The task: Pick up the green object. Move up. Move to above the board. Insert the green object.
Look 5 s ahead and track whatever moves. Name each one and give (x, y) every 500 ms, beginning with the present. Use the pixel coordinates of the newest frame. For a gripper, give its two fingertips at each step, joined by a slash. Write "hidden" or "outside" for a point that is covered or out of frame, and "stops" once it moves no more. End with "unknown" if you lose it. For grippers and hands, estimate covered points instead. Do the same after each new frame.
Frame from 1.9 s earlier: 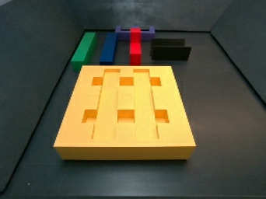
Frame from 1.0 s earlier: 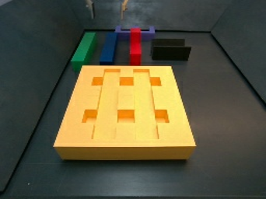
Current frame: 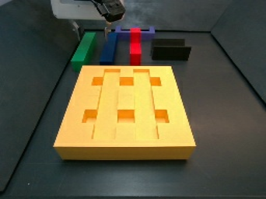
green rectangular bar: (84, 50) (84, 50) (84, 50) (84, 50) (85, 50) (85, 50) (85, 49) (83, 41) (73, 14) hidden hidden
robot gripper: (79, 41)/(106, 41) (77, 43)/(103, 43) (74, 46)/(100, 46) (73, 49)/(98, 49) (80, 47)/(93, 48) (79, 47)/(93, 47) (79, 46)/(92, 47) (77, 38)/(91, 38) outside outside outside

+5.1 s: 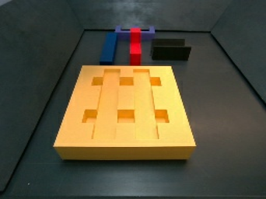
green rectangular bar: hidden hidden hidden (122, 15) (122, 39) (121, 63) (117, 73) (112, 81) (111, 88) (108, 93) (105, 95)
robot gripper: outside outside outside outside outside (112, 59)/(137, 61) (108, 65)/(132, 67) (103, 73)/(127, 75) (101, 81)/(124, 82) (99, 87)/(122, 87) (96, 88)/(118, 88)

